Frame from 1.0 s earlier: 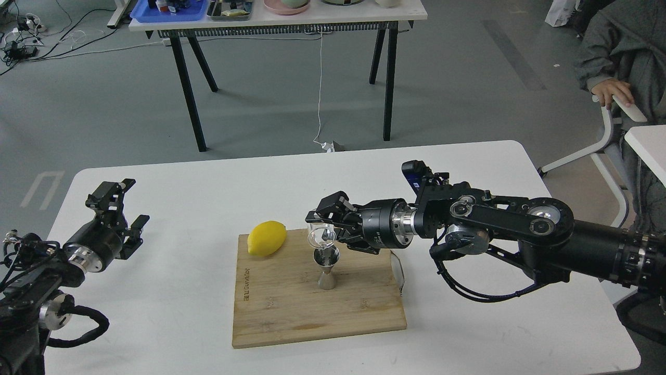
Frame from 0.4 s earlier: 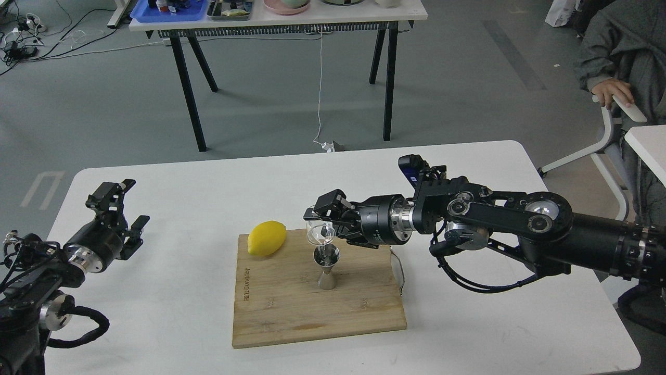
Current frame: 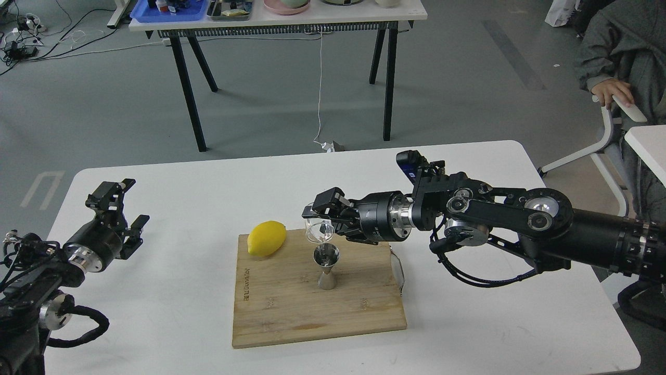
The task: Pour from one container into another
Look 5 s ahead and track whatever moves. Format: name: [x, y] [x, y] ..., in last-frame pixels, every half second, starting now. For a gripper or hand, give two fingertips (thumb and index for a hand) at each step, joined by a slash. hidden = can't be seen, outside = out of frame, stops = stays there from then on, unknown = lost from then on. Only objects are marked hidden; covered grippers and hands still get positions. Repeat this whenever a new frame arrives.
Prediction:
small clear glass cup: [319, 227] [323, 227] [324, 228] [321, 223] [319, 219] [318, 217] [317, 224] [337, 177] [425, 179] [457, 231] [477, 253]
human hand on the left: [629, 86]/[631, 102] [629, 86]/[631, 102] [629, 86]/[631, 102] [629, 86]/[631, 102] [629, 86]/[631, 102] [629, 86]/[631, 102] [629, 86]/[631, 102] [629, 86]/[631, 102] [626, 79]/[628, 95] [610, 63]/[608, 78] [587, 47]/[586, 61]
robot's right gripper: [311, 213]/[323, 224] [313, 214]/[326, 225] [313, 216]/[326, 225] [312, 213]/[326, 221] [310, 210]/[324, 217] [309, 208]/[323, 215] [309, 213]/[321, 223] [335, 162]/[333, 181] [419, 164]/[404, 175] [455, 225]/[438, 228] [475, 252]/[458, 254]

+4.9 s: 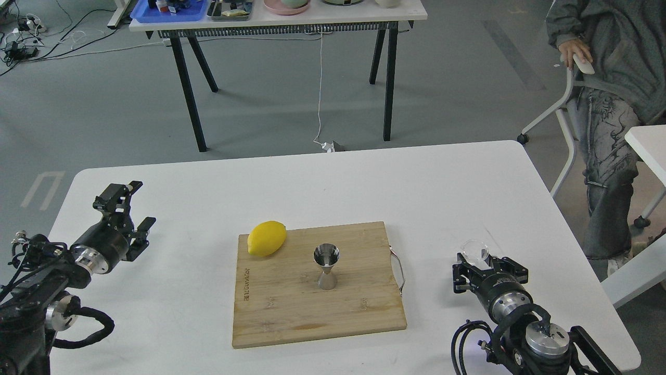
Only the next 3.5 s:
human hand on the left: [588, 48]/[588, 63] [574, 36]/[573, 50] [564, 32]/[563, 46] [554, 30]/[553, 44] [538, 30]/[536, 43] [522, 30]/[520, 42] [506, 33]/[505, 44] [499, 36]/[499, 48]
human hand on the right: outside outside outside [649, 115]/[655, 128] [619, 115]/[627, 131] [590, 114]/[600, 134] [571, 120]/[579, 137] [572, 131]/[575, 148]
robot's right gripper: [473, 251]/[457, 253] [481, 253]/[461, 255] [483, 253]/[464, 255] [483, 246]/[460, 249] [483, 244]/[458, 247] [491, 246]/[451, 251] [487, 238]/[447, 244] [485, 153]/[445, 174]

